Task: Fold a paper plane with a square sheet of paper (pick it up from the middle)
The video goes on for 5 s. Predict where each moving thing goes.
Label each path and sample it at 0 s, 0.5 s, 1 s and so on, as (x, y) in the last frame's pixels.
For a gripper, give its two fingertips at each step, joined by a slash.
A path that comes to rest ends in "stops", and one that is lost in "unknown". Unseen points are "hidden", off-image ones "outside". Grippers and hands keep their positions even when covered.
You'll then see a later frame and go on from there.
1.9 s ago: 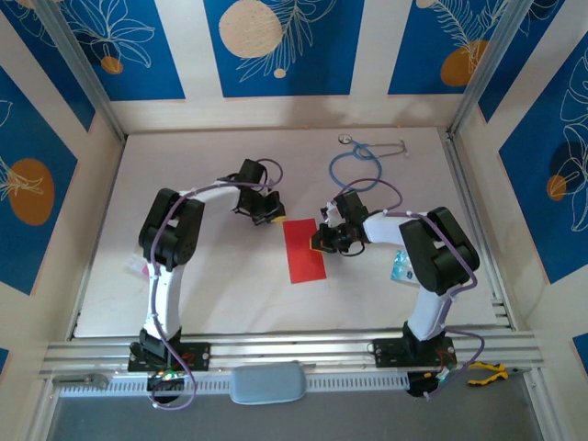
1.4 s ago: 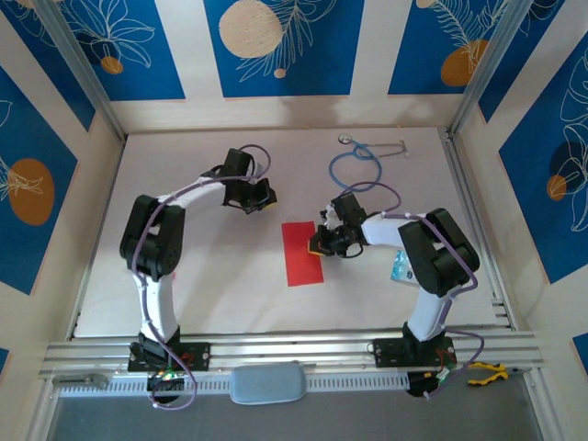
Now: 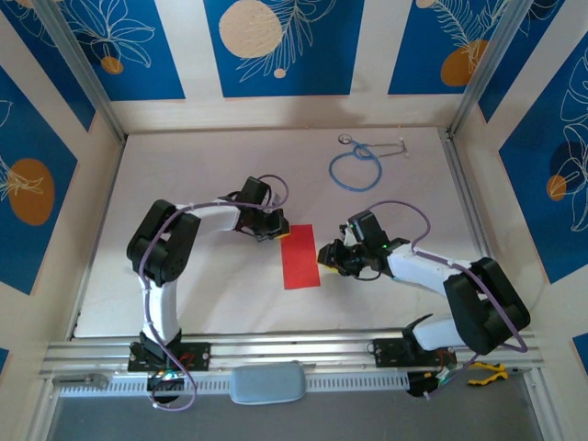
robot's left gripper: (287, 233)/(288, 233) (287, 233)/(288, 233) (287, 233)/(288, 233) (287, 234)/(288, 233) (288, 233)/(289, 233) (292, 231)/(293, 231) (292, 230)/(295, 229) (287, 219)/(296, 217) (286, 246)/(294, 251) (301, 267)/(311, 285) (302, 262)/(311, 276)
robot's right gripper: (319, 261)/(326, 265) (315, 271)/(322, 275) (313, 271)/(321, 276) (315, 272)/(323, 277) (311, 271)/(318, 275) (310, 265)/(317, 270) (309, 258)/(314, 262) (311, 258)/(312, 259) (310, 253)/(310, 254) stops

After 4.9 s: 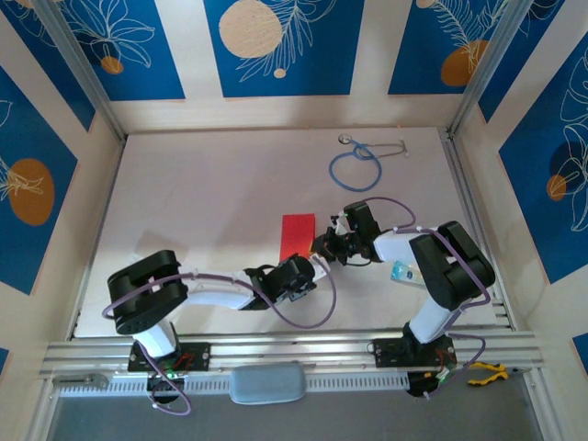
robot's left gripper: (301, 261)/(310, 277) (305, 267)/(307, 270) (305, 268)/(305, 268) (303, 260)/(303, 260) (306, 263)/(306, 264) (307, 263)/(308, 263) (307, 263)/(307, 263) (300, 256)/(300, 256) (295, 257)/(296, 257) (293, 255)/(293, 255) (291, 255)/(291, 256)
robot's right gripper: (310, 251)/(310, 251) (310, 250)/(311, 250) (314, 245)/(317, 249) (331, 247)/(334, 250) (324, 264)/(324, 264) (319, 270)/(319, 270) stops

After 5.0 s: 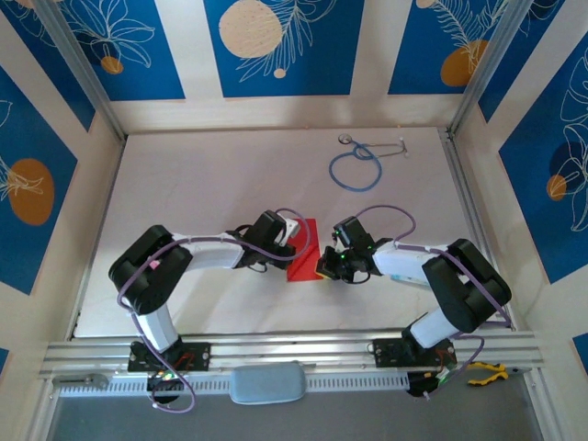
robot's right gripper: (320, 271)/(320, 271) (320, 271)/(320, 271) (320, 271)/(320, 271) (320, 271)/(320, 271) (321, 260)/(322, 261) (313, 254)/(313, 254) (302, 253)/(303, 253) (302, 255)/(302, 255) (305, 258)/(305, 258) (308, 245)/(308, 245) (312, 250)/(313, 250)

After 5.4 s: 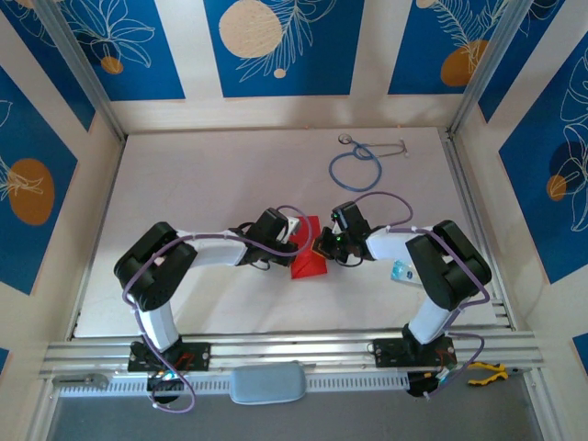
robot's left gripper: (293, 254)/(293, 254) (293, 254)/(294, 254) (293, 254)/(294, 254) (293, 254)/(294, 254) (291, 253)/(295, 255) (294, 251)/(295, 251) (305, 265)/(305, 265) (307, 267)/(308, 267) (303, 269)/(303, 269) (299, 274)/(300, 274) (293, 281)/(294, 281)
robot's right gripper: (316, 248)/(316, 248) (327, 242)/(327, 242) (319, 240)/(319, 240) (311, 251)/(311, 251) stops

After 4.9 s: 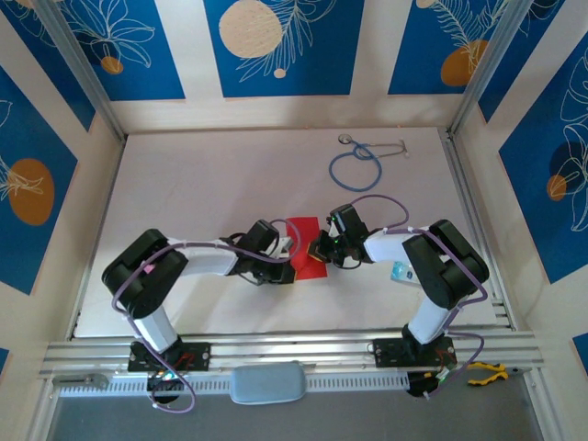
robot's left gripper: (293, 281)/(294, 281) (305, 259)/(305, 259) (301, 267)/(301, 267) (300, 268)/(301, 268) (300, 268)/(301, 268) (300, 268)/(301, 268) (300, 268)/(301, 268) (300, 268)/(301, 268) (302, 267)/(302, 267) (309, 263)/(309, 263) (302, 270)/(303, 270)
robot's right gripper: (310, 253)/(310, 253) (310, 253)/(310, 253) (310, 253)/(310, 253) (306, 254)/(306, 254) (313, 252)/(313, 252) (328, 240)/(328, 240) (315, 249)/(315, 249) stops

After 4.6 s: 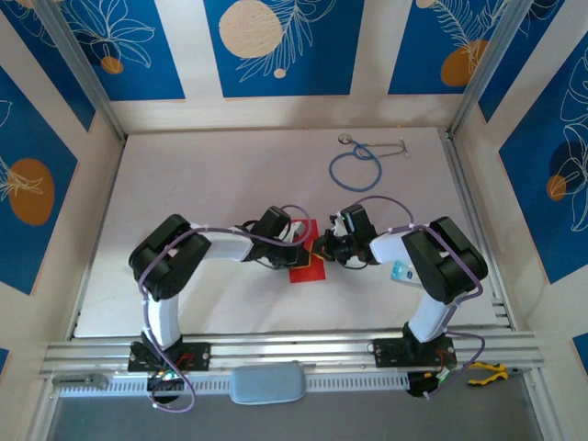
robot's left gripper: (308, 264)/(309, 264) (302, 270)/(304, 270) (307, 254)/(310, 254) (294, 269)/(294, 268) (296, 273)/(296, 273) (296, 273)/(296, 273) (306, 264)/(306, 264) (297, 277)/(298, 277) (290, 284)/(291, 284) (298, 254)/(298, 254) (299, 257)/(300, 257)
robot's right gripper: (312, 250)/(312, 250) (312, 250)/(312, 250) (320, 239)/(323, 240) (310, 251)/(311, 252) (309, 256)/(310, 256) (310, 254)/(310, 254) (310, 254)/(310, 254) (310, 254)/(310, 254) (310, 254)/(310, 254) (312, 237)/(318, 240) (319, 264)/(327, 268)

